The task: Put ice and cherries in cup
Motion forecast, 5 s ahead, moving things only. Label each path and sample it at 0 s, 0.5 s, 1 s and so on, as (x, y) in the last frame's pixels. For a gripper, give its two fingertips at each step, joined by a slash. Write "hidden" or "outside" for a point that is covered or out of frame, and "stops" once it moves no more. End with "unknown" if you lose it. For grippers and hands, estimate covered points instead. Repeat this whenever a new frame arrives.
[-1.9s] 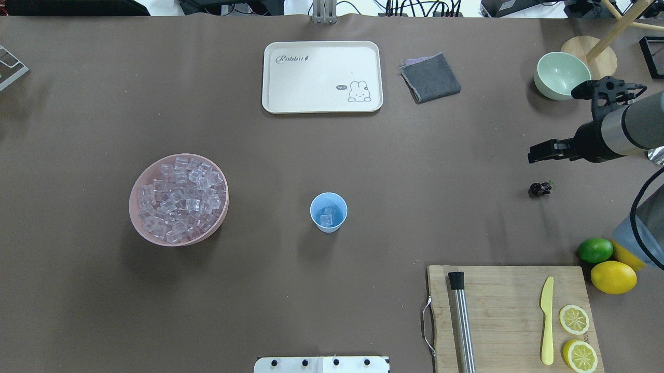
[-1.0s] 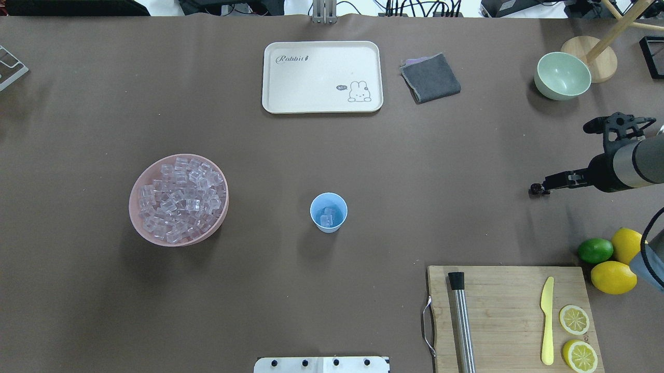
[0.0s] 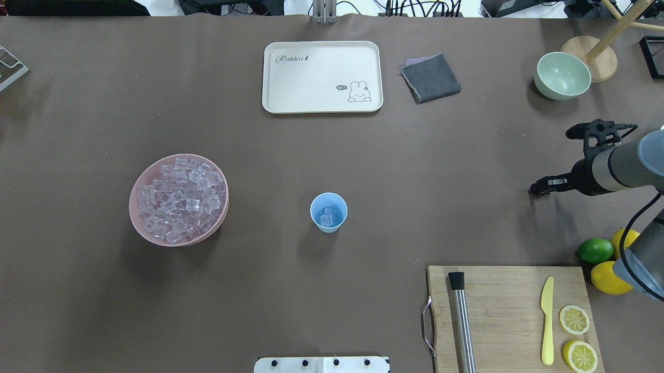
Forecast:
dark cherries: (539, 190) (538, 191) (525, 180) (510, 168) (454, 168) (389, 180) (324, 192) hidden hidden hidden (335, 213)
robot's right gripper: (538, 189)/(556, 188) (540, 191)/(555, 189) (544, 190)/(549, 189) (529, 180)/(529, 180) (450, 168)/(450, 168) (382, 177)/(382, 177) (342, 196)/(343, 196) (332, 214)/(335, 214) (316, 219)/(350, 218) (333, 196)/(376, 196) (393, 151)/(436, 151)

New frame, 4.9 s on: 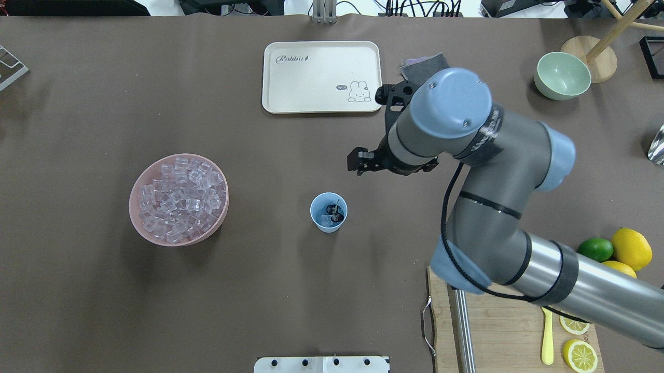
robot's right gripper: (380, 159)/(422, 159) (479, 117)/(522, 114) (613, 88)/(660, 72) outside outside outside outside outside outside stops

